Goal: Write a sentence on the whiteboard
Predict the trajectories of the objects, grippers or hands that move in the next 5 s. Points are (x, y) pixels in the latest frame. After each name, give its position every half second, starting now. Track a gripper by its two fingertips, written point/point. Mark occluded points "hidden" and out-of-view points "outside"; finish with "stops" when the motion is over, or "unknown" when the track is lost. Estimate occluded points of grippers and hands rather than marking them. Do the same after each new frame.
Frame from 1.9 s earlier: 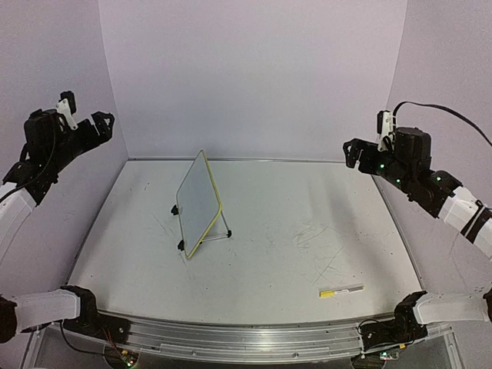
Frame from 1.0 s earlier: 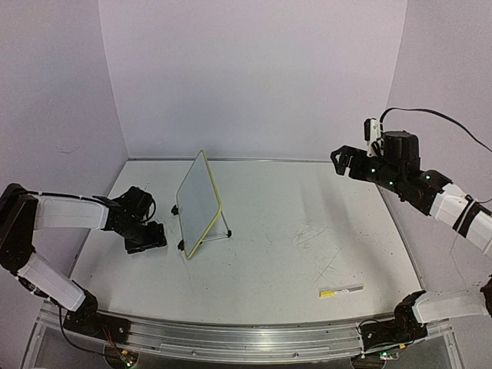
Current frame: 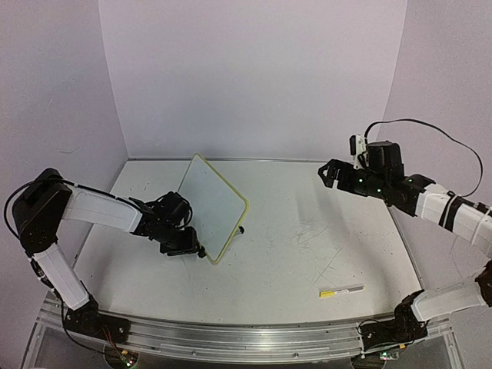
yellow-framed whiteboard on stand: (211, 208) (223, 208) (227, 208) (227, 208) (227, 207) (231, 206) (236, 202) (239, 200) (243, 203) (247, 205) (248, 205)
robot's left gripper: (186, 251)/(199, 249) (222, 257)/(233, 255) (215, 242)/(233, 242) (177, 233)/(197, 233) (189, 236)/(200, 238) (195, 236)/(200, 237) (209, 240)/(213, 240) (219, 245)/(223, 244) (214, 247)/(231, 244) (197, 225)/(219, 221) (173, 201)/(190, 190)
robot's right gripper: (320, 171)/(345, 178) (303, 184)/(326, 192) (299, 195)/(321, 200) (290, 201)/(312, 204) (293, 197)/(315, 200) (294, 197)/(317, 200) (296, 195)/(320, 199) (297, 194)/(321, 198) (299, 194)/(323, 197) (300, 201)/(325, 201) (290, 205)/(307, 207)

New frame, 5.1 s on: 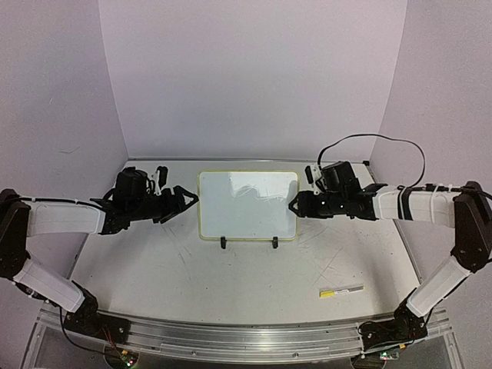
white marker pen: (346, 290) (346, 290) (346, 290) (346, 290) (346, 290) (346, 290) (346, 290) (343, 281) (310, 227) (277, 182) (260, 175)
yellow marker cap: (327, 294) (327, 294) (327, 294) (327, 294) (327, 294) (327, 294) (327, 294) (326, 293) (299, 246) (270, 207) (253, 200)
robot's left gripper: (181, 207)/(196, 198) (182, 213)/(197, 205) (183, 216)/(197, 207) (182, 213)/(197, 204) (184, 208)/(201, 199) (185, 205)/(201, 197) (183, 204)/(199, 196) (181, 203)/(198, 196) (204, 209)/(221, 202) (234, 205)/(243, 202) (240, 196)/(245, 194)
robot's right gripper: (290, 206)/(302, 207) (289, 197)/(300, 198) (289, 192)/(300, 192) (306, 190)/(326, 189) (325, 261)/(349, 262) (345, 285)/(356, 299) (340, 289)/(346, 296) (339, 282)/(340, 283) (321, 226)/(323, 227) (263, 176)/(264, 176) (247, 169)/(247, 170)

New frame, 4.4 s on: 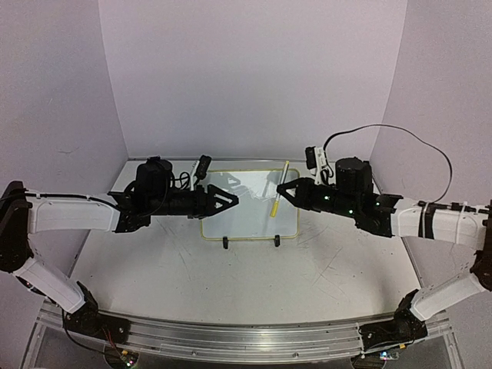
white marker pen: (281, 184) (265, 176) (248, 169) (237, 169) (234, 177) (234, 184) (235, 186) (306, 149) (322, 142) (322, 147) (319, 155)
yellow marker cap: (274, 209) (258, 202) (241, 195) (227, 193) (219, 199) (218, 207) (218, 208) (211, 214) (165, 195) hidden (163, 247)
robot's left gripper: (228, 204)/(238, 201) (237, 201)/(243, 199) (244, 194)/(245, 193) (230, 195)/(232, 197) (225, 200)/(227, 203) (223, 208)/(224, 211) (223, 209)/(224, 212) (215, 216)/(217, 218) (162, 202)/(165, 202) (159, 241)/(162, 240) (157, 249)/(167, 248)
robot's right gripper: (278, 188)/(279, 189) (250, 169)/(251, 169) (242, 170)/(243, 171) (236, 182)/(246, 181) (239, 175)/(249, 173) (234, 184)/(238, 185) (234, 175)/(235, 175) (310, 140)/(311, 141) (331, 132)/(331, 133) (331, 137)/(332, 137) (329, 143)/(329, 144)

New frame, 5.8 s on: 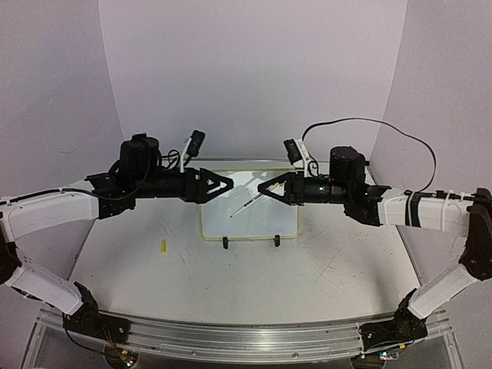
white marker pen: (255, 199) (241, 193) (241, 193) (241, 196) (244, 203) (246, 206) (246, 206) (246, 205) (248, 204) (274, 190) (303, 170)
robot's left gripper: (218, 182)/(232, 184) (236, 196)/(240, 200) (232, 201)/(234, 203) (230, 207)/(231, 208) (230, 212)/(231, 214) (231, 217)/(231, 218) (231, 217)/(231, 218) (231, 215)/(231, 217) (229, 212)/(230, 215) (181, 184)/(197, 187) (207, 243)/(227, 244)
robot's right gripper: (260, 187)/(260, 188) (243, 183)/(244, 183) (243, 183)/(243, 183) (240, 186)/(244, 188) (238, 213)/(240, 214) (236, 214)/(237, 214) (233, 215)/(234, 215) (232, 212)/(233, 213) (232, 210)/(232, 210) (270, 196)/(272, 195) (308, 164)/(310, 164)

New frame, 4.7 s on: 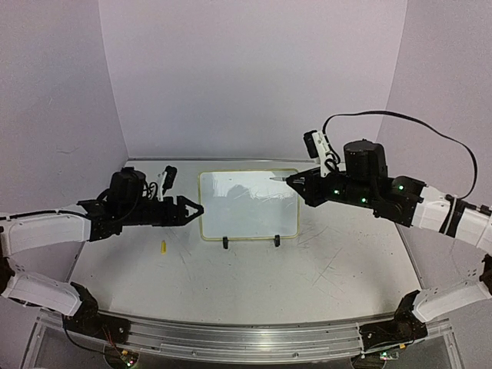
white marker pen: (291, 180) (312, 164) (324, 155) (326, 156) (324, 159) (311, 165) (286, 165) (263, 165) (244, 166) (221, 179) (223, 178)
robot's left gripper: (188, 212)/(203, 210) (206, 252)/(229, 254) (219, 246)/(241, 250) (231, 244)/(253, 248) (236, 245)/(259, 251) (193, 203)/(220, 203) (167, 190)/(185, 182) (188, 200)/(200, 195) (204, 197)/(210, 195) (208, 200)/(210, 200) (211, 200)/(212, 200)
robot's right gripper: (288, 180)/(290, 180) (315, 157)/(317, 157) (324, 154)/(326, 154) (324, 157)/(326, 156) (323, 158)/(325, 158) (309, 168)/(311, 167) (287, 163)/(289, 162) (262, 169)/(264, 167) (239, 167)/(241, 166) (219, 178)/(221, 177) (220, 179)/(222, 178)

